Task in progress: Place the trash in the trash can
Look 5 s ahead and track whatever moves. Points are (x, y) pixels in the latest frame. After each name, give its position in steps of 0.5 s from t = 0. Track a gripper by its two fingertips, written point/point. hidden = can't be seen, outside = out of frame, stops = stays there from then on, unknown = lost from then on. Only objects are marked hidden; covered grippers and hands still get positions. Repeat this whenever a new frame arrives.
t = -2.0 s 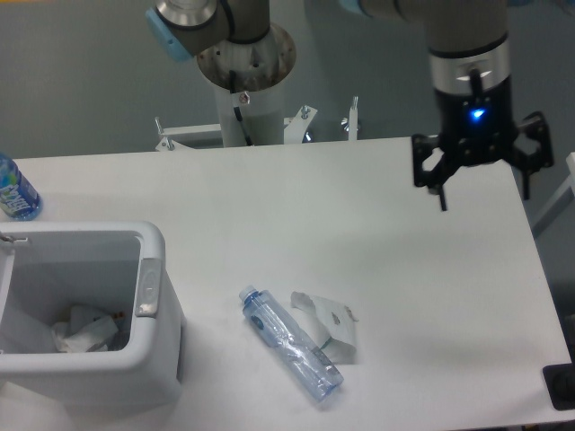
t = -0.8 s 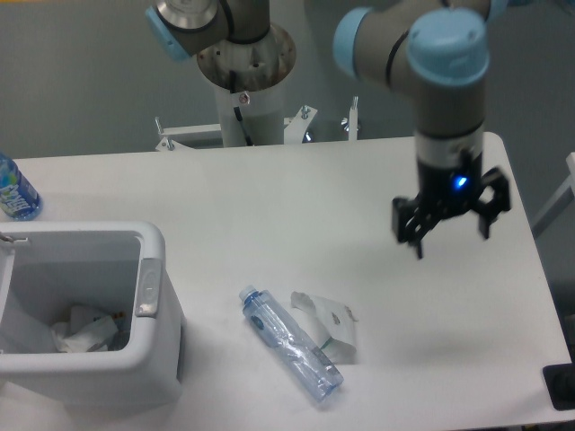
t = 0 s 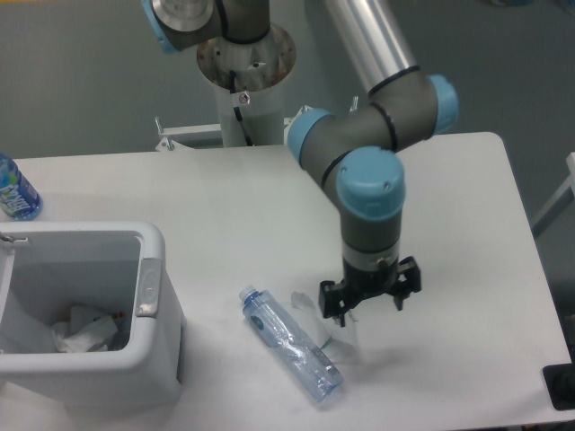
crumpled white wrapper: (328, 325) (328, 325) (333, 317) (345, 298) (385, 303) (350, 296) (207, 282) (92, 285) (103, 308) (109, 321) (109, 321)
black two-finger gripper: (342, 327)/(400, 310) (314, 338)/(368, 324) (327, 332)/(363, 323) (358, 318)/(365, 316) (410, 309)/(414, 308) (381, 296)/(387, 295) (238, 279)/(244, 279) (121, 270)/(141, 270) (127, 274)/(190, 275) (199, 297)/(276, 289) (323, 344)/(383, 320)

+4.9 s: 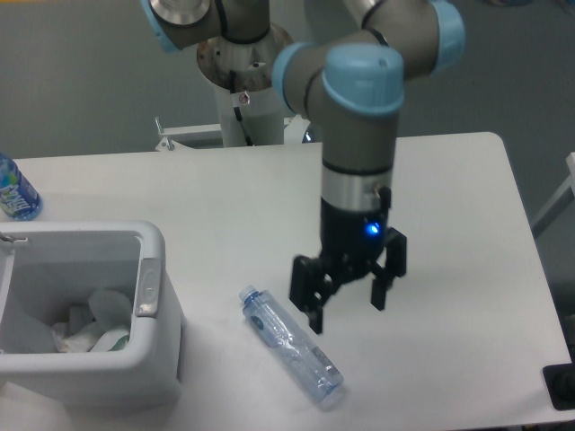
clear plastic bottle: (292, 345) (292, 345) (292, 345) (292, 345) (292, 345) (293, 344) (299, 339) (303, 338) (306, 343) (318, 339) (282, 308)
black two-finger gripper: (318, 333)/(380, 310) (340, 383)/(394, 356) (337, 400)/(387, 373) (320, 402)/(369, 377) (306, 403)/(355, 379) (304, 402)/(350, 379) (307, 399)/(344, 380) (310, 399)/(343, 382) (316, 404)/(348, 388) (328, 403)/(372, 377) (283, 369)/(341, 345)

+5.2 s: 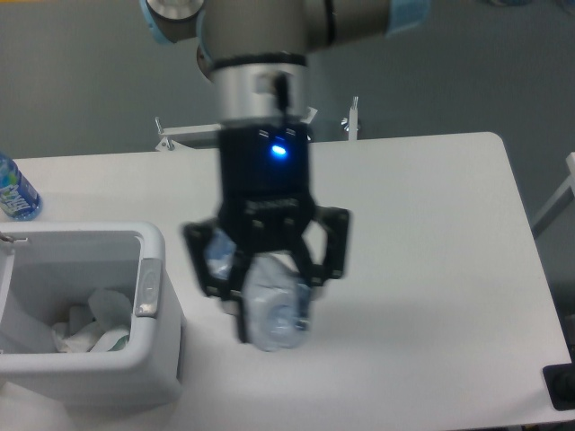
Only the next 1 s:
clear plastic bottle: (249, 286) (144, 295) (100, 327)
black two-finger gripper: (243, 342)/(308, 324) (103, 346)/(182, 340) (28, 357)/(129, 362)

